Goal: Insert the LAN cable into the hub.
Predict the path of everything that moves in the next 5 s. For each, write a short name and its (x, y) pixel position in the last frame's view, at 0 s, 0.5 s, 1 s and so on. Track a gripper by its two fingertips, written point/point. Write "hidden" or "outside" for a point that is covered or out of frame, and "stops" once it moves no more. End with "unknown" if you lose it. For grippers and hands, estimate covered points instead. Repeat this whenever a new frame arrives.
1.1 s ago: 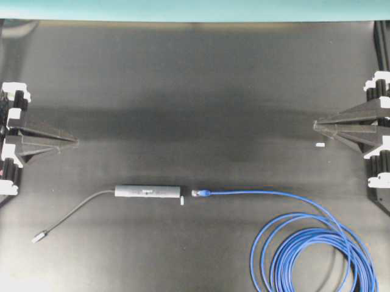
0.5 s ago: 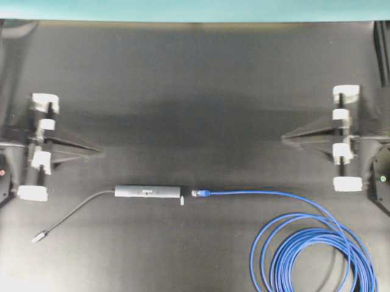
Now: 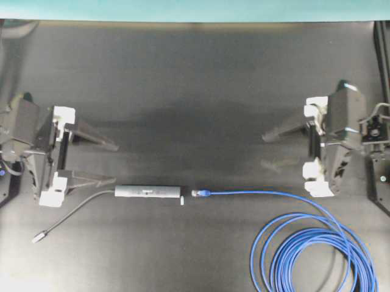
silver USB hub: (147, 192) (147, 192) (147, 192) (147, 192) (148, 190) (144, 190) (138, 190) (136, 190) (142, 189) (148, 184) (150, 182)
robot's left gripper: (123, 141)/(119, 176) (128, 154)/(124, 185) (147, 172)/(144, 200) (161, 179)/(159, 206) (158, 188)/(157, 201) (161, 182)/(160, 196) (154, 181)/(153, 195) (154, 181)/(153, 195) (158, 181)/(157, 195) (168, 176)/(168, 190) (169, 175)/(168, 189)
robot's right gripper: (261, 165)/(261, 133) (251, 174)/(253, 134) (249, 174)/(252, 135) (249, 179)/(251, 139) (252, 184)/(254, 144) (230, 198)/(232, 160) (203, 212)/(204, 176) (205, 205)/(206, 183) (208, 198)/(209, 188) (204, 191)/(205, 181) (200, 191)/(201, 182)

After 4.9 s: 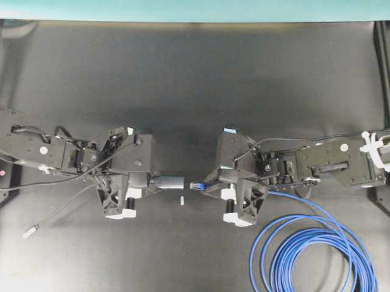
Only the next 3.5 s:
silver USB hub: (150, 182) (152, 182) (153, 183) (152, 184) (155, 185) (156, 184) stops
robot's left gripper: (169, 175)/(168, 189) (172, 175)/(171, 190) (173, 176)/(172, 191) (173, 177)/(172, 192) (179, 178)/(177, 193) (183, 178)/(181, 193) (187, 177)/(185, 192) (183, 178)/(181, 192)
robot's right gripper: (200, 191)/(201, 182) (197, 192)/(198, 182) (197, 192)/(198, 183) (194, 192)/(195, 182) (195, 192)/(196, 182) (190, 192)/(191, 183) (190, 192)/(191, 183) (194, 190)/(195, 180)

